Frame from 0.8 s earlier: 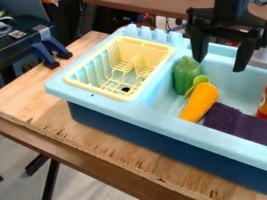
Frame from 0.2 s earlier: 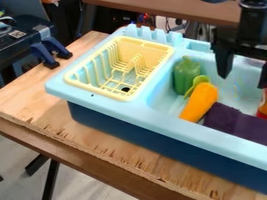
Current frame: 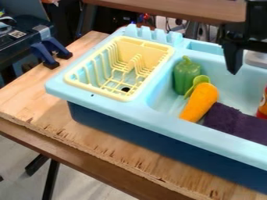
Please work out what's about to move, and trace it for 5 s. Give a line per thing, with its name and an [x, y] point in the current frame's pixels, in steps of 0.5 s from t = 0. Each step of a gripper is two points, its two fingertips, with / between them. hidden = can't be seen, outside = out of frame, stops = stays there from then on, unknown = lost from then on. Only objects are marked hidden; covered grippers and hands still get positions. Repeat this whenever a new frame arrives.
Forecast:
red sauce bottle: [265, 101] [265, 101] [265, 101] [265, 99] [265, 89] [260, 76] [225, 50] [183, 40] [136, 41] [121, 48] [121, 66]
black robot gripper: [234, 74]/[265, 84] [250, 65]/[265, 75] [260, 71]/[265, 80] [265, 76]/[265, 86] [265, 66]/[265, 73] [256, 53]/[261, 57] [216, 28]/[233, 31] [171, 20]/[192, 21] [121, 24]/[142, 23] [108, 34]/[127, 33] [109, 55]/[127, 54]

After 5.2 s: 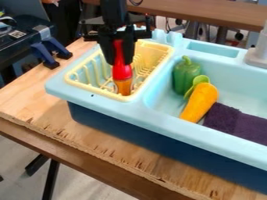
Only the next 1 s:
red sauce bottle: [122, 74] [133, 74] [132, 78]
black robot gripper: [111, 65]/[128, 64] [124, 66]/[143, 66] [132, 70]/[163, 70]

